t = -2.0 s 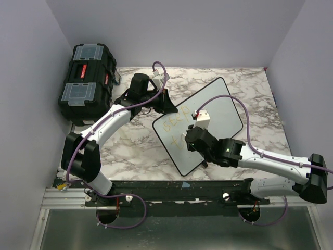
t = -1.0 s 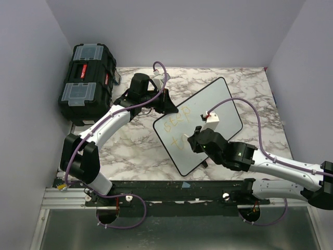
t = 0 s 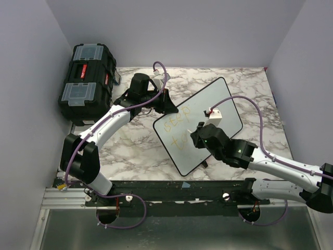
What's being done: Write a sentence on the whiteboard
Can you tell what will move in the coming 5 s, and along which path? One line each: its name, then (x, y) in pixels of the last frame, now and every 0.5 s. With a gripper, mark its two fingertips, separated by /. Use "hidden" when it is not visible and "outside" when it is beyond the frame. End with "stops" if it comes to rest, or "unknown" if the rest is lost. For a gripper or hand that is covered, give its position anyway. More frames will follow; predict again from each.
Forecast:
white marker with yellow ink: (195, 136) (194, 138) (196, 142) (196, 140) (195, 134) (198, 138) (198, 138) (197, 132) (199, 130) (202, 128) (200, 127)
robot's right gripper: (192, 134)/(193, 134) (191, 135)/(192, 135) (195, 141)/(196, 141) (193, 138)/(194, 138) (192, 131)/(193, 131) (196, 135)/(197, 135) (196, 135)/(197, 135) (194, 129)/(195, 129) (197, 126)/(198, 126) (200, 124)/(201, 124) (197, 125)/(198, 125)

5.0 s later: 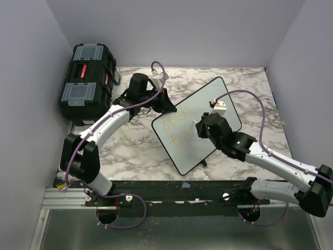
white marker with yellow ink: (200, 127) (199, 132) (200, 139) (202, 138) (201, 138) (201, 137) (201, 137) (201, 137) (201, 137) (200, 137) (195, 135)
robot's left gripper: (176, 109)/(177, 109) (176, 108)/(176, 109) (176, 108)/(177, 109) (177, 108)/(178, 109) (177, 109)/(177, 109) (176, 109)/(178, 109) (176, 110)/(177, 111) (174, 112)/(176, 113) (173, 112)/(177, 114) (172, 111)/(177, 114) (171, 104)/(177, 108)
robot's right gripper: (197, 125)/(198, 125) (196, 131)/(197, 131) (199, 139)/(199, 139) (200, 138)/(201, 138) (199, 136)/(200, 136) stops

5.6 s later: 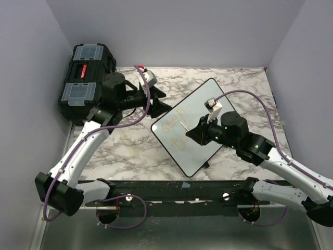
white marker with yellow ink: (189, 132) (184, 133) (180, 136) (180, 136) (180, 132) (180, 128) (180, 128) (180, 128) (180, 128) (190, 123) (202, 124)
robot's left gripper: (166, 95)/(172, 106) (167, 109)/(170, 126) (174, 116)/(175, 133) (177, 130)/(177, 133) (179, 129)/(179, 130) (181, 126)/(181, 126) (180, 127)/(180, 128) (179, 128)/(179, 129) (179, 127)/(179, 130) (173, 114)/(178, 135) (162, 103)/(170, 110)
robot's right gripper: (187, 133)/(187, 132) (180, 134)/(181, 133) (177, 138)/(177, 137) (176, 137)/(177, 137) (176, 131)/(183, 126) (177, 126)/(181, 123) (176, 126)/(180, 124) (175, 128)/(178, 126) (177, 126)/(177, 126) (189, 119)/(190, 118) (199, 122)/(200, 122)

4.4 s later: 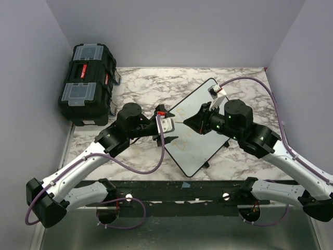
white marker with yellow ink: (188, 123) (201, 124) (203, 125) (203, 126) (203, 126) (204, 127) (205, 127) (207, 128) (212, 130) stops
robot's left gripper: (175, 116)/(179, 136) (161, 102)/(170, 111) (166, 104)/(171, 106) (171, 109)/(173, 110) (173, 111)/(173, 111) (173, 112)/(174, 113) (174, 114)/(174, 114) stops
robot's right gripper: (185, 120)/(186, 120) (198, 122)/(199, 121) (200, 122)/(201, 122) (200, 123)/(201, 123) (200, 124)/(201, 124) (200, 125)/(201, 125) (201, 125)/(202, 125) (203, 125)/(205, 125) (209, 128)/(210, 128) stops

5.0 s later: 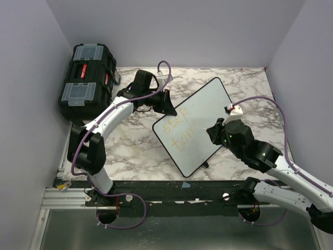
white marker with yellow ink: (212, 131) (213, 128) (217, 126) (216, 127) (212, 128) (207, 130) (205, 130) (203, 130) (203, 128) (201, 126) (201, 129)
robot's right gripper: (208, 129)/(210, 129) (210, 124)/(211, 124) (215, 122)/(216, 122) (213, 123)/(215, 123) (209, 124)/(210, 124) (203, 127)/(204, 127) (201, 127)/(202, 127) (200, 127)/(201, 126) (200, 125)/(201, 125) (197, 123)/(198, 122) (197, 126)/(198, 126)

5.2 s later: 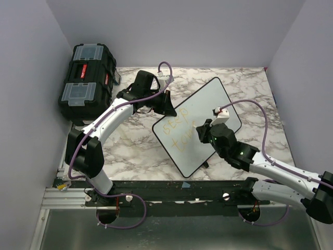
white marker with yellow ink: (201, 130) (202, 131) (203, 127) (202, 125) (206, 130) (209, 128) (209, 123) (207, 118) (206, 119) (207, 120) (208, 121)
robot's right gripper: (197, 128)/(198, 128) (201, 130)/(202, 130) (200, 123)/(201, 123) (197, 121)/(198, 121) (203, 127)/(204, 127) (207, 128)/(208, 128) (211, 116)/(212, 116) (204, 116)/(205, 116) (204, 117)/(205, 117) (207, 125)/(208, 125) (206, 123)/(207, 123)

